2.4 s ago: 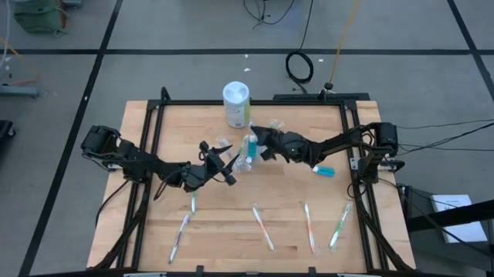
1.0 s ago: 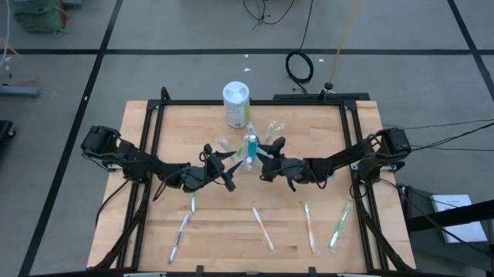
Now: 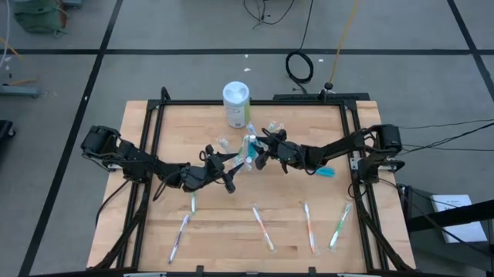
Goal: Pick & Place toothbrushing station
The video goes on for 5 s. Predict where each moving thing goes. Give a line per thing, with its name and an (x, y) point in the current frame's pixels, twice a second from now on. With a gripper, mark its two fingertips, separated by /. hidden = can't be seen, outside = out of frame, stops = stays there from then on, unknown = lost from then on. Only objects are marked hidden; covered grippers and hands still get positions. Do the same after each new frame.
robot's right gripper: (251, 143)/(256, 137) (248, 146)/(252, 140) (249, 145)/(251, 142) (250, 151)/(253, 147) (249, 151)/(254, 144) (259, 157)/(263, 148) (260, 165)/(263, 156) (260, 165)/(263, 156) (260, 165)/(262, 156) (262, 167)/(265, 158) (282, 171)/(284, 162)

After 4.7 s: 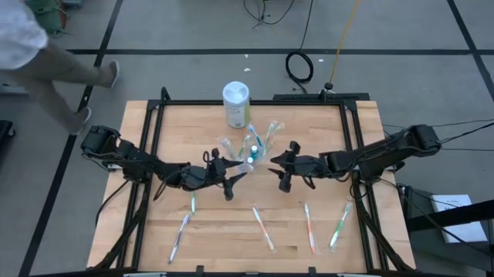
wrapped orange toothbrush: (310, 228) (310, 228) (310, 228) (310, 228) (307, 230) (292, 186) (278, 150) (266, 144) stops
robot's left gripper: (243, 162)/(247, 172) (230, 164)/(232, 175) (227, 169)/(230, 179) (227, 169)/(230, 179) (227, 169)/(230, 179) (228, 168)/(230, 179) (228, 168)/(230, 178) (228, 166)/(231, 176) (228, 166)/(231, 176) stops
robot's right gripper: (268, 168)/(270, 159) (285, 174)/(286, 166) (300, 189)/(303, 183) (307, 212)/(311, 208) (303, 220)/(306, 217) (282, 203)/(283, 203) (277, 136)/(277, 136) (267, 135)/(267, 134) (267, 139)/(268, 138) (269, 140)/(272, 136) (274, 149)/(277, 142)

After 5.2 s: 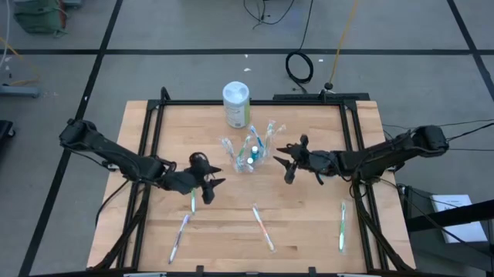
wrapped green toothbrush: (193, 195) (193, 195) (193, 195) (193, 195) (198, 195) (199, 195) hidden hidden hidden (242, 153) (243, 153)
robot's left gripper: (223, 170)/(226, 179) (200, 175)/(207, 181) (183, 180)/(192, 182) (183, 183)/(191, 185) (194, 179)/(202, 184) (196, 176)/(203, 181) (204, 183)/(205, 183) (227, 159)/(228, 159) (248, 143)/(248, 143) (245, 151)/(246, 152) (243, 156)/(244, 156)
robot's right gripper: (274, 155)/(277, 149) (275, 165)/(277, 159) (275, 170)/(277, 164) (275, 170)/(277, 164) (275, 170)/(277, 164) (275, 170)/(277, 164) (276, 171)/(278, 164) (276, 170)/(278, 163) (276, 170)/(278, 163) (276, 175)/(278, 169) (277, 189)/(278, 182)

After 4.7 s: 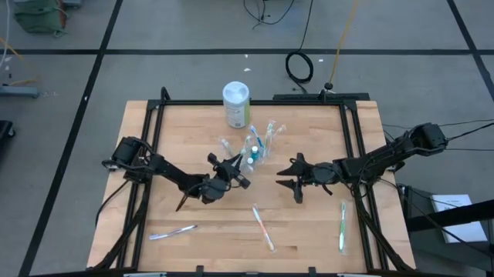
wrapped orange toothbrush: (263, 228) (263, 228) (263, 228) (263, 228) (263, 228) (263, 228) (262, 228) (259, 218) (254, 200) (263, 153) (257, 141)
robot's left gripper: (242, 154)/(243, 154) (244, 156)/(245, 157) (236, 151)/(243, 156) (236, 156)/(242, 163) (241, 166)/(246, 174) (244, 174)/(249, 181) (242, 187)/(246, 196) (237, 192)/(239, 202) (236, 194)/(238, 204) (234, 202)/(235, 213) (236, 194)/(238, 205)
robot's right gripper: (276, 180)/(277, 174) (276, 191)/(276, 185) (267, 212)/(266, 206) (273, 223)/(270, 217) (275, 236)/(268, 232) (272, 239)/(263, 234) (266, 243)/(258, 237) (258, 234)/(257, 233) (250, 207)/(250, 207) (269, 144)/(269, 144) (256, 133)/(256, 133)

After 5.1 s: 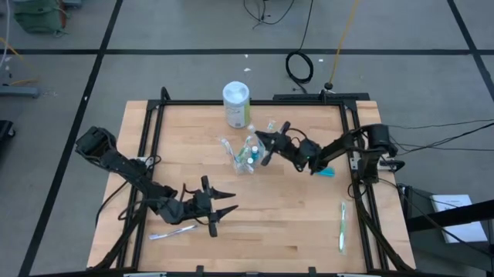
wrapped green toothbrush: (342, 227) (342, 227) (342, 227) (342, 227) (342, 227) (342, 227) (341, 229) (340, 231) (324, 224) (289, 206) (276, 200)
robot's left gripper: (236, 195)/(238, 205) (234, 199)/(236, 210) (234, 199)/(236, 210) (234, 199)/(236, 210) (234, 200)/(236, 210) (234, 199)/(236, 210) (234, 199)/(236, 210) (234, 199)/(236, 210) (234, 199)/(236, 210) (243, 192)/(245, 202) (265, 187)/(267, 196)
robot's right gripper: (256, 131)/(256, 131) (266, 139)/(266, 139) (269, 143)/(269, 142) (267, 156)/(272, 151) (283, 225)/(282, 220) (317, 236)/(320, 235) (344, 217)/(350, 216) (341, 216)/(346, 214) (313, 212)/(313, 212) (287, 194)/(287, 194) (273, 189)/(273, 189)

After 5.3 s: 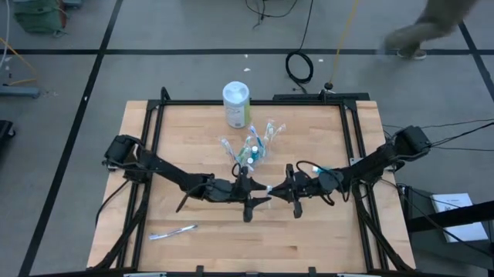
wrapped green toothbrush: (269, 197) (269, 196) (257, 179) (244, 160) (241, 156) stops
robot's left gripper: (270, 188)/(271, 198) (270, 192)/(270, 193) (261, 184)/(262, 184) (240, 154)/(240, 154) (237, 154)/(237, 154) (235, 158)/(236, 159) (237, 157)/(241, 162) (238, 153)/(243, 161) (237, 150)/(243, 158) (239, 153)/(244, 161) (240, 154)/(245, 162)
robot's right gripper: (268, 191)/(268, 191) (268, 191)/(268, 191) (271, 189)/(271, 182) (284, 180)/(285, 173) (294, 177)/(295, 170) (296, 170)/(297, 163) (308, 174)/(310, 163) (309, 172)/(311, 162) (309, 172)/(311, 165) (309, 172)/(311, 164) (317, 171)/(320, 162)

